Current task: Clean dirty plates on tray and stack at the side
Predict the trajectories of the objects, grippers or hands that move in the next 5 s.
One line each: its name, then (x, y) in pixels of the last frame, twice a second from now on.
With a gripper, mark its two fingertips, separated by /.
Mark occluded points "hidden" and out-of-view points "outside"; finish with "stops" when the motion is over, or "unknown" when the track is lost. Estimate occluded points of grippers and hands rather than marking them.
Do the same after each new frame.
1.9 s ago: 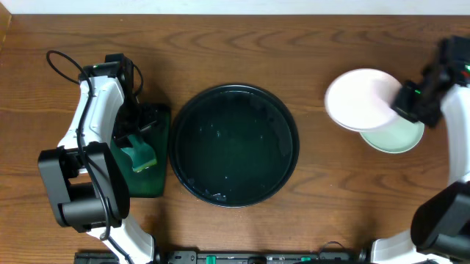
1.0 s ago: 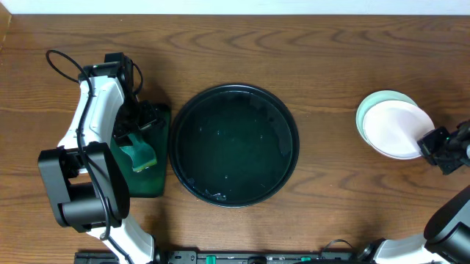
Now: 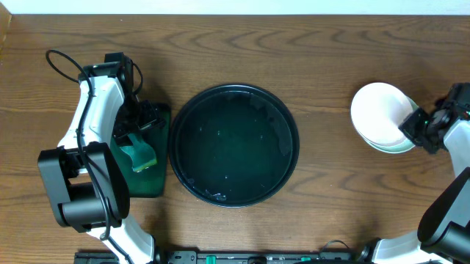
white plate: (383, 114) (383, 114) (389, 120) (393, 124) stops
robot's left gripper: (133, 144)/(159, 130) (133, 146)/(159, 132) (133, 147)/(159, 133) (131, 139)/(158, 127) (107, 113)/(141, 104) (90, 150)/(145, 161) (85, 201)/(143, 213) (99, 221)/(152, 232) (104, 232)/(155, 243) stops
robot's right gripper: (406, 130)/(406, 130) (400, 134)/(400, 134) (402, 146)/(404, 149) (390, 114)/(414, 130) (379, 82)/(424, 85) (386, 136)/(449, 124) (369, 190)/(426, 174) (359, 209)/(410, 193) (356, 216)/(405, 201) (354, 214)/(401, 204) (362, 191)/(415, 174)

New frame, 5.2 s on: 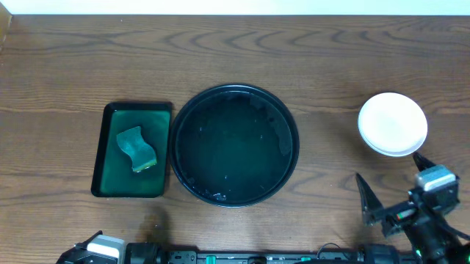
robot's left gripper: (104, 232)/(155, 244) (104, 232)/(155, 244) (104, 232)/(155, 244) (104, 232)/(155, 244) (104, 232)/(155, 244) (104, 232)/(155, 244) (104, 232)/(155, 244) (86, 200)/(144, 212) (69, 152)/(136, 160) (105, 139)/(157, 146) (119, 136)/(165, 142)
robot's right gripper: (357, 174)/(409, 155) (337, 175)/(384, 152) (333, 158)/(379, 138) (340, 150)/(386, 137) (334, 155)/(373, 147) stops

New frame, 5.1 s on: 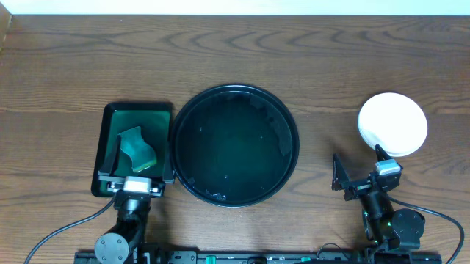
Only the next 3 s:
robot's left gripper: (121, 136)/(166, 142) (136, 142)/(175, 148) (140, 148)/(177, 153) stops

